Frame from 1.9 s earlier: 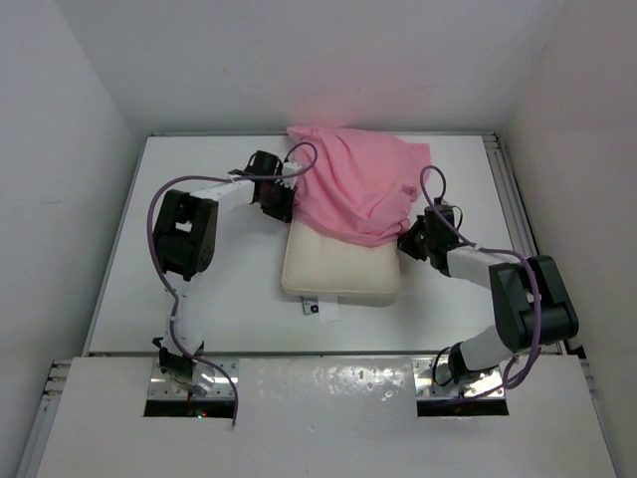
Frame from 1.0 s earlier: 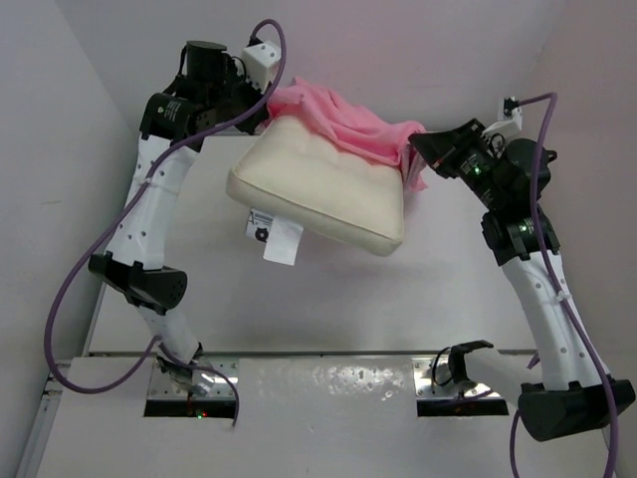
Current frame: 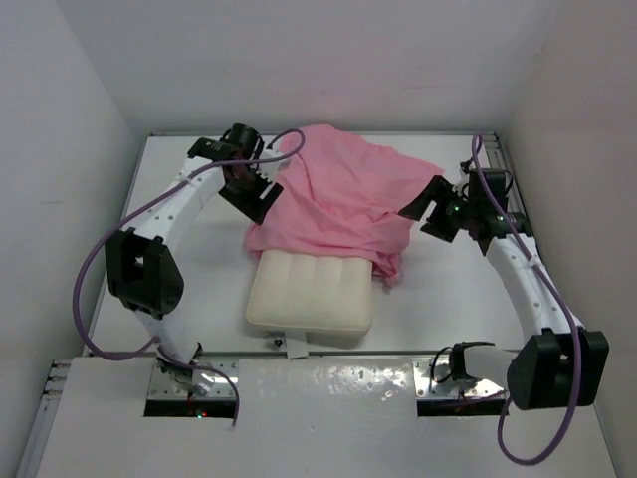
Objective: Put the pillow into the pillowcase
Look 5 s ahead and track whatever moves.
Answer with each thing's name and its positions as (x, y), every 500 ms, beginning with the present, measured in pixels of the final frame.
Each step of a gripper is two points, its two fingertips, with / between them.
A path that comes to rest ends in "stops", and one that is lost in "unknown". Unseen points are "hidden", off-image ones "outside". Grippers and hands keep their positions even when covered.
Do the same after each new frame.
cream pillow: (316, 271) (307, 280) (307, 281) (301, 247) (330, 255) (328, 254) (326, 249) (325, 245) (324, 245) (320, 243) (313, 245)
pink satin pillowcase: (341, 199) (343, 204) (350, 199) (274, 188) (235, 253) (230, 254) (241, 237) (253, 221) stops
robot's left gripper: (243, 208)/(262, 223) (309, 211)/(322, 243) (306, 244)/(308, 250) (311, 248)/(311, 250) (320, 232)/(321, 233) (322, 230)/(323, 231) (336, 221)/(337, 223) (331, 201)/(348, 226) (254, 229)/(268, 246) (254, 243)/(270, 259) (275, 258)/(276, 260)
robot's right gripper: (401, 213)/(420, 227) (381, 267)/(403, 280) (343, 292)/(353, 299) (344, 213)/(346, 215) (390, 193)/(415, 211) (374, 249)/(398, 266) (361, 261)/(361, 262) (359, 257)/(375, 271) (356, 256)/(381, 271) (343, 263)/(361, 275) (341, 266)/(343, 267)

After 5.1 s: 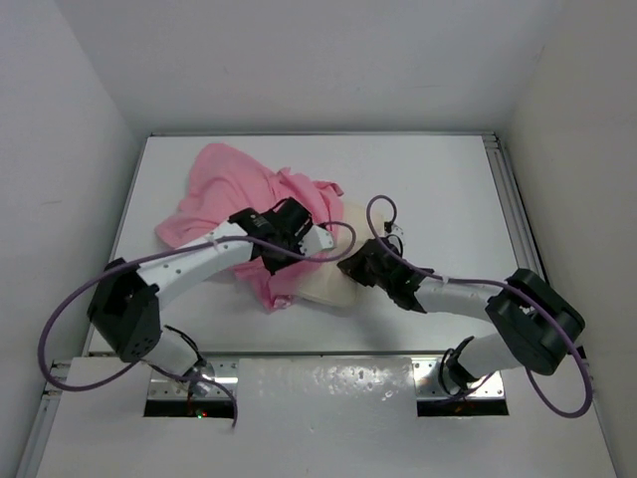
cream pillow: (312, 245) (303, 261) (300, 264) (299, 264) (298, 267) (312, 271) (345, 240) (401, 176) (418, 186) (399, 189) (395, 188)
pink satin pillowcase: (251, 219) (234, 255) (227, 252) (226, 252) (223, 251) (247, 244) (282, 230) (356, 208) (404, 211) (406, 205) (410, 202)
robot's left gripper: (280, 265)/(280, 266) (289, 271)/(291, 291) (301, 193)/(319, 224) (315, 215)/(326, 229) (326, 219)/(327, 221) (365, 236)/(365, 238) (386, 182)/(387, 183) (415, 99)/(416, 101) (370, 127)/(371, 128) (351, 126)/(353, 127) (343, 123)/(345, 123)
robot's right gripper: (340, 265)/(342, 266) (338, 272)/(341, 273) (332, 270)/(357, 279) (358, 247)/(381, 262) (350, 263)/(351, 264) (367, 267)/(368, 267) (384, 219)/(385, 220) (434, 125)/(435, 125) (363, 157)/(364, 157) (366, 171)/(405, 163) (428, 206)/(466, 217)

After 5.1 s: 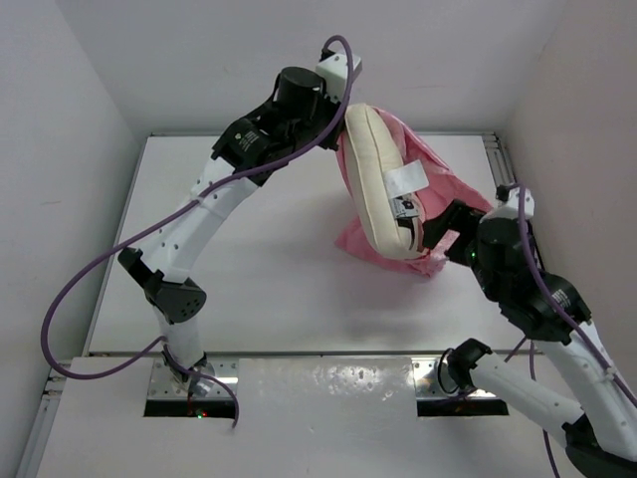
cream pillow: (394, 187) (391, 189) (391, 190) (393, 188) (384, 161) hidden hidden hidden hidden hidden hidden
pink satin pillowcase: (410, 201) (410, 200) (411, 199) (413, 201) (391, 148) (373, 149) (355, 154) (456, 175) (345, 185) (258, 246) (244, 291)
robot's left gripper: (344, 123)/(346, 124) (346, 124)/(348, 125) (347, 126)/(349, 128) (345, 125)/(347, 126) (270, 49)/(273, 50) (223, 30)/(226, 31) (254, 49)/(256, 50) (383, 77)/(385, 78) (229, 94)/(268, 115) (120, 183)/(165, 182) (136, 231)/(176, 233)
robot's right gripper: (427, 221)/(466, 234) (425, 245)/(463, 260) (435, 240)/(460, 264) (439, 232)/(440, 233) (504, 80)/(505, 81) (460, 94)/(461, 95) (467, 86)/(467, 86) (567, 67)/(568, 68) (334, 137)/(335, 137) (199, 310)/(211, 287) (246, 264)/(266, 237)

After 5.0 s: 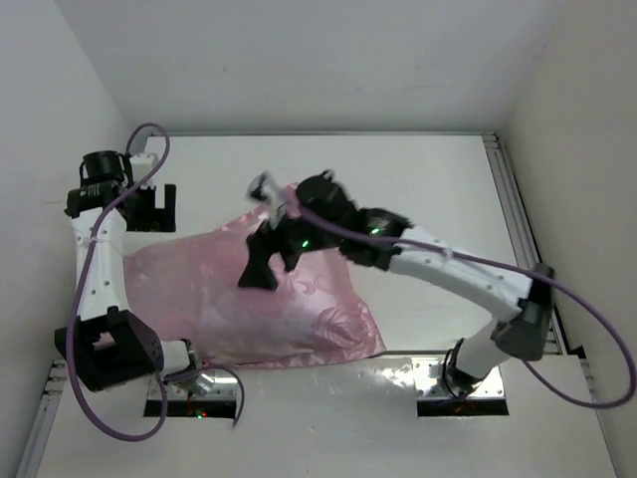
pink satin pillowcase: (244, 291) (244, 291) (265, 269) (317, 219) (321, 219) (321, 219) (310, 212) (251, 196) (219, 217) (215, 217) (222, 213)
robot's left gripper: (135, 226)/(175, 228) (126, 295)/(165, 296) (189, 242)/(206, 247) (179, 219)/(211, 223) (162, 239)/(195, 236) (191, 232)/(195, 232) (167, 203)/(169, 203) (99, 99)/(102, 99) (115, 179)/(117, 179) (92, 194)/(94, 194) (85, 195)/(88, 195)
robot's right gripper: (240, 279)/(258, 250) (316, 260)/(346, 261) (358, 251)/(359, 252) (419, 212)/(440, 233) (418, 289)/(437, 311) (415, 291)/(426, 304) (432, 235)/(433, 236) (492, 132)/(493, 133) (379, 261)/(398, 276) (314, 273)/(342, 276) (333, 263)/(334, 263)

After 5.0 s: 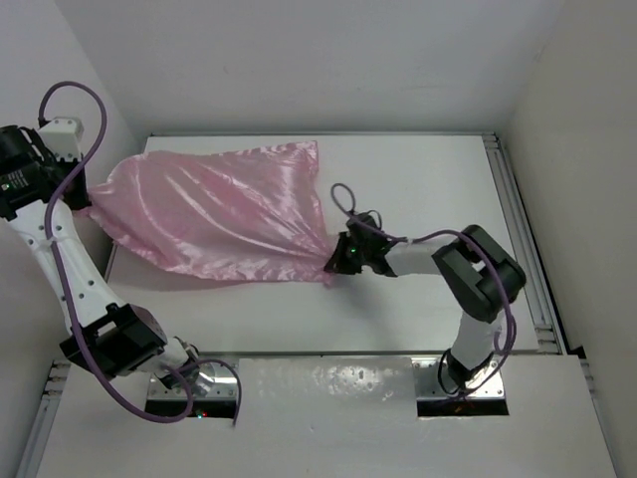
pink satin pillowcase: (217, 213) (281, 210) (300, 193) (337, 121) (326, 223) (311, 245) (311, 248) (309, 246) (304, 239) (300, 231) (297, 230)
robot's left gripper: (85, 196)/(88, 196) (146, 222)/(148, 223) (167, 112)/(169, 113) (180, 60)/(182, 61) (179, 266)/(180, 267) (154, 295)/(156, 295) (127, 286)/(165, 304) (153, 205)/(183, 211) (188, 191)/(217, 195) (195, 170)/(200, 170) (168, 154)/(200, 158)
robot's right gripper: (327, 267)/(328, 267) (420, 223)/(421, 223) (440, 119)/(441, 119) (490, 85)/(490, 86) (427, 283)/(427, 284) (437, 307)/(439, 310) (460, 285)/(473, 312) (436, 227)/(441, 236) (402, 208)/(413, 221) (413, 189)/(418, 196) (426, 182)/(450, 204)

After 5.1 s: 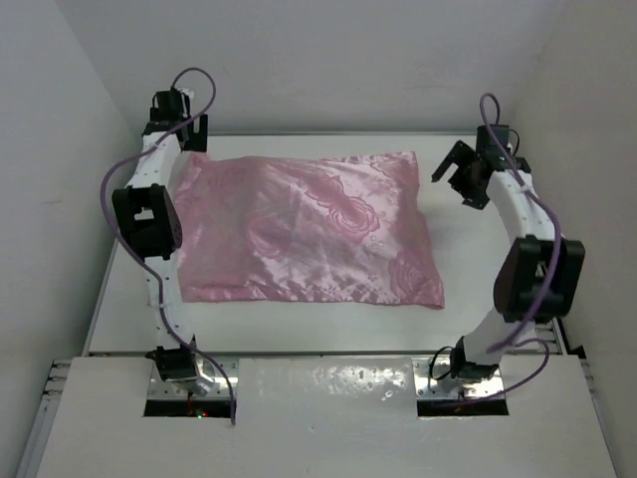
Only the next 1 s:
robot's left gripper: (163, 143)/(197, 147) (103, 197)/(147, 192) (109, 249)/(156, 249)
robot's right gripper: (435, 182)/(464, 202) (457, 237)/(493, 255) (457, 264)/(495, 283)

